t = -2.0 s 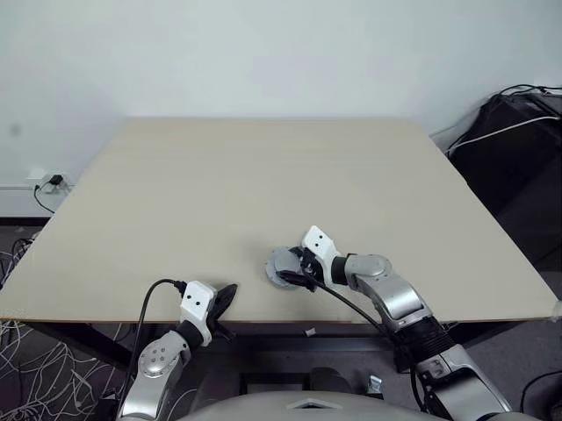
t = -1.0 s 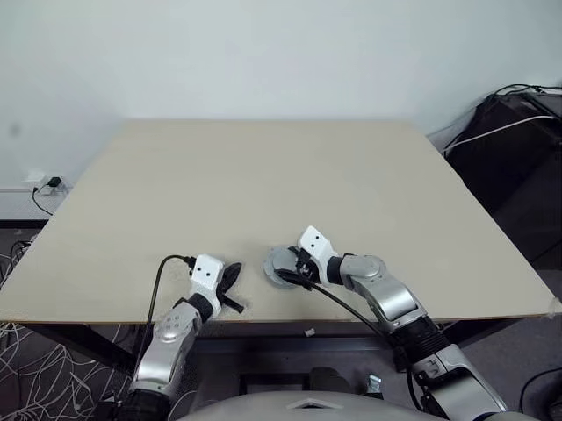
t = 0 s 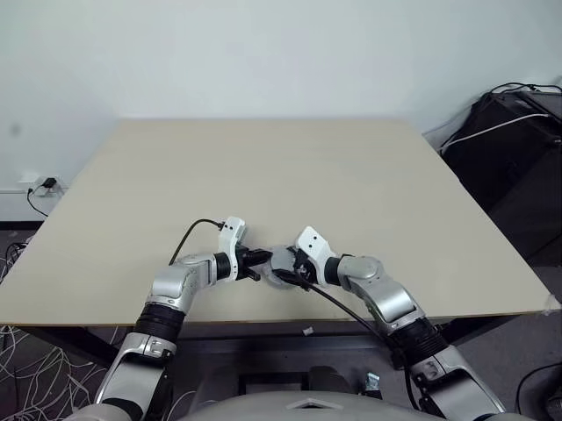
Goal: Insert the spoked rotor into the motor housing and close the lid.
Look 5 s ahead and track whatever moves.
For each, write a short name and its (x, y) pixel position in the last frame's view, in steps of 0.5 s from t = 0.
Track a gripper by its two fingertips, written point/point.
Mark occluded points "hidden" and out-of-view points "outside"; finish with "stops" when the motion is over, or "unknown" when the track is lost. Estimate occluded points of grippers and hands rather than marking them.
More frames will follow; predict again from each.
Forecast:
gray round motor housing: (282, 268) (284, 269) (288, 270) (289, 270) (289, 270) (287, 271) (284, 271) (282, 270) (281, 271) (278, 270) (268, 267)
gray round lid: (282, 264) (285, 264) (288, 266) (289, 266) (289, 266) (287, 267) (283, 267) (281, 265) (280, 266) (278, 266) (267, 262)
left gripper: (271, 253)/(272, 254) (274, 254)/(275, 256) (276, 255)/(277, 258) (277, 255)/(278, 258) (276, 256)/(277, 258) (275, 257)/(276, 259) (271, 256)/(272, 258) (268, 255)/(269, 257) (267, 255)/(268, 257) (265, 253)/(266, 255) (258, 237)/(260, 239)
right gripper: (272, 270)/(286, 248) (273, 273)/(290, 248) (279, 262)/(299, 236) (297, 263)/(321, 256) (298, 263)/(302, 269) (291, 265)/(296, 275) (289, 266)/(294, 277) (292, 268)/(296, 277) (290, 270)/(294, 279) (287, 270)/(292, 279) (279, 268)/(283, 276)

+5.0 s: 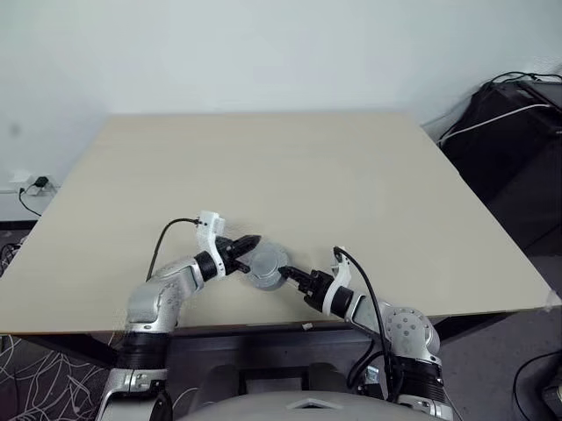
gray round motor housing: (267, 268) (278, 242) (268, 234) (255, 245) (249, 260) (247, 261) (229, 249) (183, 234) (177, 229) (175, 224) (184, 218)
gray round lid: (266, 264) (278, 238) (267, 229) (254, 239) (248, 255) (246, 257) (228, 245) (183, 230) (176, 225) (174, 220) (184, 215)
left gripper: (259, 235)/(261, 238) (241, 261)/(242, 264) (236, 255)/(236, 268) (234, 252)/(241, 268) (237, 246)/(241, 267) (238, 250)/(240, 265) (220, 238)/(221, 253) (176, 225)/(177, 240) (170, 220)/(172, 234) (168, 214)/(170, 228) (177, 209)/(179, 224)
right gripper: (278, 269)/(283, 277) (289, 244)/(293, 253) (280, 235)/(285, 246) (270, 245)/(275, 255) (264, 259)/(270, 269) (263, 261)/(268, 271) (267, 251)/(275, 262) (274, 248)/(280, 259) (276, 252)/(281, 262) stops

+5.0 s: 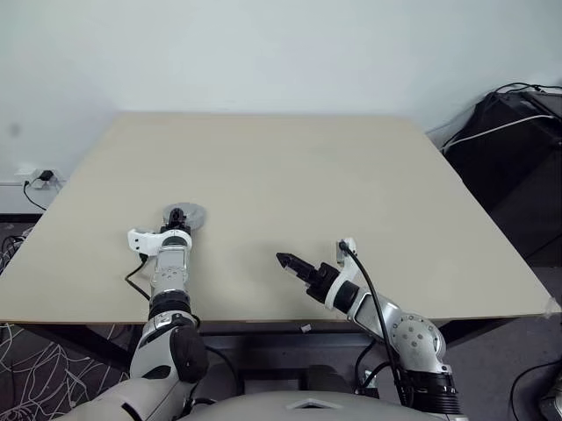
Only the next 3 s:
gray round motor housing: (184, 218) (184, 220) (181, 224) (180, 228) (179, 233) (183, 231) (187, 225)
gray round lid: (184, 215) (183, 217) (180, 220) (179, 225) (178, 229) (182, 226) (186, 221)
left gripper: (177, 209)/(179, 224) (177, 201)/(179, 227) (177, 208)/(182, 232) (180, 217)/(181, 241) (182, 233)/(177, 256) (208, 266)/(183, 276) (245, 249)/(212, 238)
right gripper: (276, 254)/(282, 265) (276, 255)/(282, 266) (276, 255)/(282, 266) (276, 255)/(282, 266) (276, 254)/(282, 265) (272, 259)/(281, 268) (296, 248)/(327, 239)

